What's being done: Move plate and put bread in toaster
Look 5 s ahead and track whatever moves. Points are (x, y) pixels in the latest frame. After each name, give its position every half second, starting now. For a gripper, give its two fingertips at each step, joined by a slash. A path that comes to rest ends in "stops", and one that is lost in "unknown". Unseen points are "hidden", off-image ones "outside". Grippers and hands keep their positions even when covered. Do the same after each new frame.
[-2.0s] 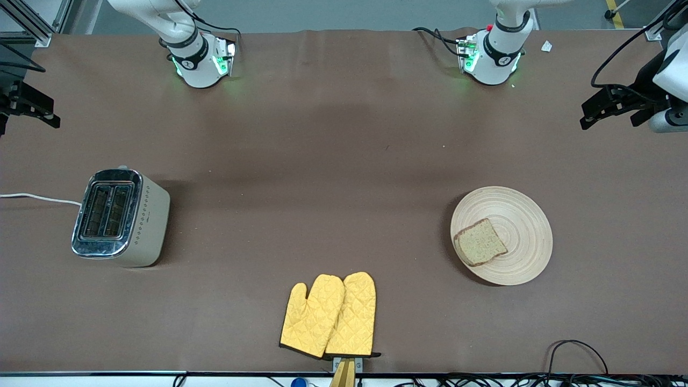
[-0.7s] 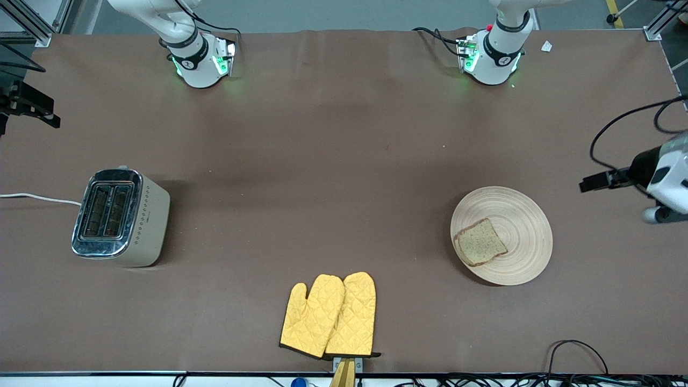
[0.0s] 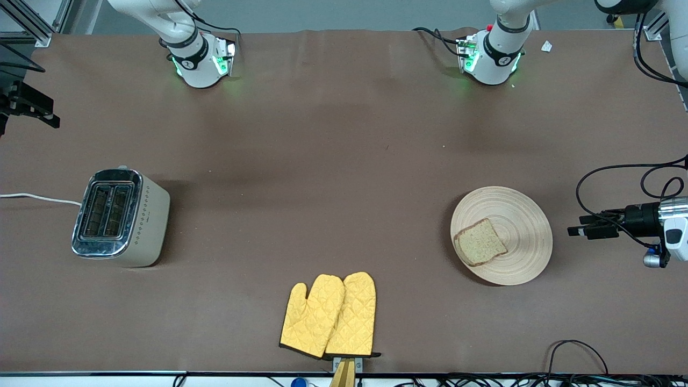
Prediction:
round wooden plate: (501, 235) (501, 235) (501, 235) (501, 235) (501, 235) (501, 235) (501, 235) (501, 235) (494, 235) (461, 235) (423, 233)
slice of bread: (480, 242) (480, 242) (480, 242) (480, 242) (480, 242) (480, 242) (480, 242) (480, 242) (472, 244) (436, 242) (398, 240)
robot's left gripper: (569, 232)/(580, 221) (562, 243)/(566, 236) (550, 248)/(552, 241) (556, 250)/(558, 246) (556, 249)/(559, 248) (549, 249)/(553, 249) (542, 248)/(545, 249) (541, 247)/(543, 248) (538, 247)/(539, 247) (516, 249)/(517, 250) (463, 250)/(464, 251)

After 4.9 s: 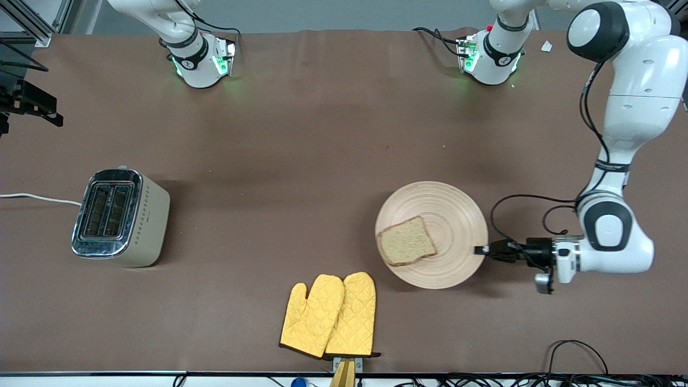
round wooden plate: (431, 234) (386, 228) (341, 221) stops
slice of bread: (405, 241) (362, 235) (318, 229) stops
robot's left gripper: (475, 250)/(476, 251) (405, 244)/(406, 245) (375, 234)/(376, 235) (373, 231)/(381, 235) (426, 260)/(438, 261) (454, 268)/(469, 262) (463, 249)/(486, 240) (492, 227)/(525, 220) (528, 223)/(568, 214) (568, 197)/(614, 190) (584, 158)/(632, 155)
robot's right gripper: (9, 128)/(60, 122) (15, 128)/(66, 121) (18, 128)/(67, 121) (63, 151)/(106, 140) (160, 183)/(196, 177) (230, 206)/(260, 203) (251, 221)/(280, 216) (281, 226)/(301, 221) (283, 229)/(298, 225) (285, 230)/(298, 227) (289, 230)/(293, 229)

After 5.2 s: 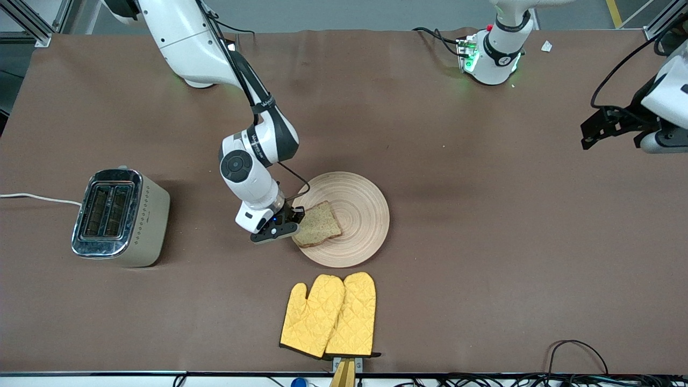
slice of bread: (315, 225) (311, 225) (279, 227) (205, 223) (159, 225) hidden hidden (103, 214) (103, 212) stops
robot's right gripper: (289, 230)/(293, 229) (288, 229)/(291, 229) (260, 230)/(263, 229) (184, 223)/(188, 222) (91, 224)/(96, 224) (72, 220)/(75, 220) (70, 204)/(72, 205) (92, 191)/(94, 192) (84, 190)/(86, 191) stops

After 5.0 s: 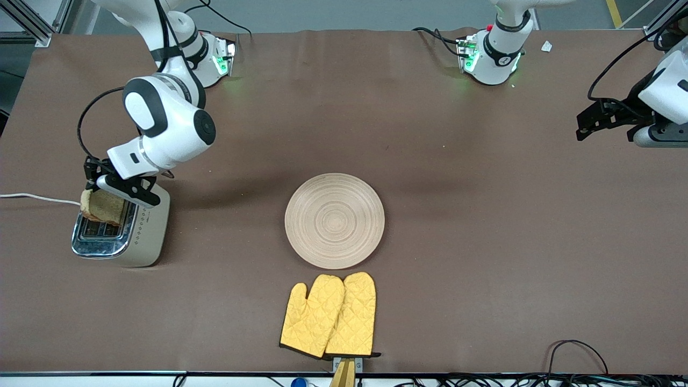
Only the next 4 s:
slice of bread: (103, 206) (103, 211) (103, 215) (109, 215) (115, 214) stops
robot's right gripper: (86, 187)/(88, 188) (79, 195)/(82, 196) (88, 199)/(90, 200) (96, 199)/(113, 206) (95, 180)/(137, 194) (56, 154)/(107, 168) (14, 129)/(66, 137) (3, 133)/(54, 134) (8, 133)/(57, 131)

